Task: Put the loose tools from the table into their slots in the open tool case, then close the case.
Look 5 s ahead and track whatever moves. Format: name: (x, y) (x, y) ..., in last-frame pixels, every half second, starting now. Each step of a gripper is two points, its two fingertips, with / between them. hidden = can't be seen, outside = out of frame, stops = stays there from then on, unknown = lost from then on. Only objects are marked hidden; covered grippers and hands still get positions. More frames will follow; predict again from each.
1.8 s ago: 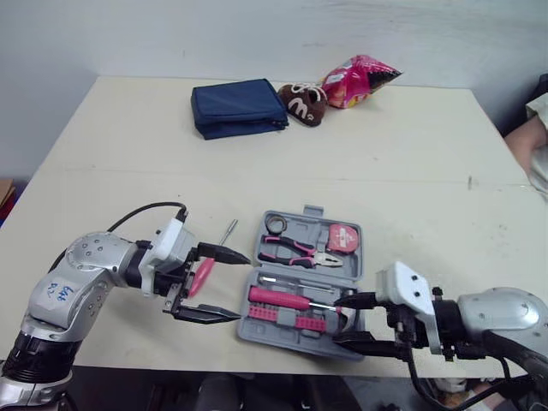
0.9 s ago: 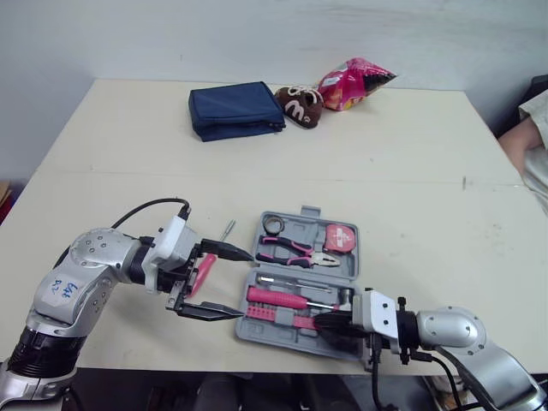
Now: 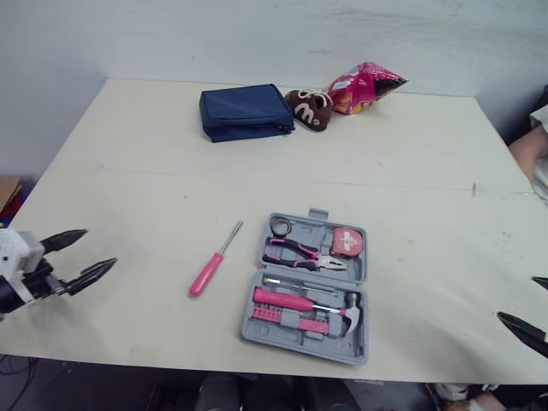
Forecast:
pink-handled screwdriver: (208, 265) (208, 265) (208, 265) (208, 265) (250, 240) (291, 310) (295, 340) (299, 338) stops
left gripper: (88, 231)/(117, 259) (96, 237)/(128, 259) (170, 246)/(196, 270) (190, 265)/(212, 280) (236, 245)/(243, 262) (269, 299)/(270, 320) (270, 324)/(269, 345) (275, 324)/(273, 343) (298, 320)/(290, 355) (294, 334)/(292, 340) (300, 333)/(298, 338)
right gripper: (531, 277)/(497, 313) (533, 249)/(492, 284) (426, 241)/(405, 291) (407, 246)/(390, 299) (411, 275)/(398, 334) (420, 301)/(410, 363) (423, 310)/(414, 374) (421, 308)/(410, 370) (412, 302)/(402, 366) (409, 299)/(397, 361) (408, 297)/(394, 356)

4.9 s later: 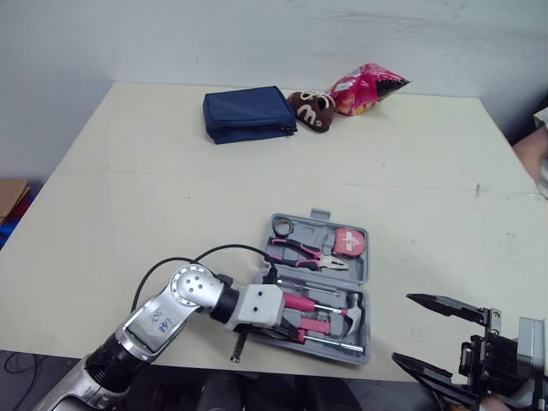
pink-handled screwdriver: (300, 338) (300, 341) (300, 342) (300, 342) (300, 340) (301, 330) (301, 320) (301, 319) (301, 316) (301, 316) (308, 301)
grey plastic tool case: (307, 287) (307, 287) (307, 287) (307, 287) (307, 285) (307, 279) (307, 272) (307, 271) (307, 268) (307, 267) (312, 247)
left gripper: (300, 333)/(298, 339) (300, 331)/(299, 336) (260, 295)/(260, 299) (248, 263)/(248, 266) (257, 261)/(258, 265) (240, 244)/(248, 255) (223, 226)/(238, 244) (258, 230)/(262, 238) (272, 231)/(271, 236) (271, 230)/(269, 236) (265, 214)/(269, 221)
right gripper: (406, 295)/(392, 355) (419, 303)/(402, 360) (411, 308)/(403, 332) (384, 296)/(383, 300) (366, 282)/(363, 286) (385, 261)/(372, 271) (405, 240)/(380, 255) (369, 241)/(364, 246) (350, 239)/(351, 242) (345, 240)/(346, 244) (356, 221)/(354, 224)

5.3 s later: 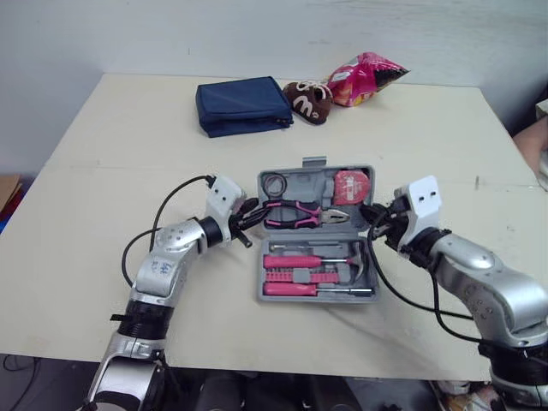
grey plastic tool case: (317, 232) (324, 253) (325, 271) (324, 282) (322, 275) (315, 267) (310, 260) (307, 258) stops
left gripper: (260, 202)/(270, 210) (266, 213)/(268, 230) (240, 219)/(246, 245) (238, 211)/(247, 242) (280, 212)/(282, 242) (282, 232)/(281, 246) (270, 240)/(270, 244) (301, 235)/(301, 239) (326, 237)/(326, 240) (326, 242)/(326, 245) (325, 243)/(325, 247)
right gripper: (365, 205)/(360, 210) (379, 229)/(368, 231) (408, 262)/(390, 275) (405, 306)/(396, 319) (360, 307)/(360, 311) (350, 280)/(350, 283) (348, 259)/(347, 263) (355, 262)/(354, 266) (351, 268)/(350, 272) (338, 267)/(337, 272) (336, 267)/(335, 271)

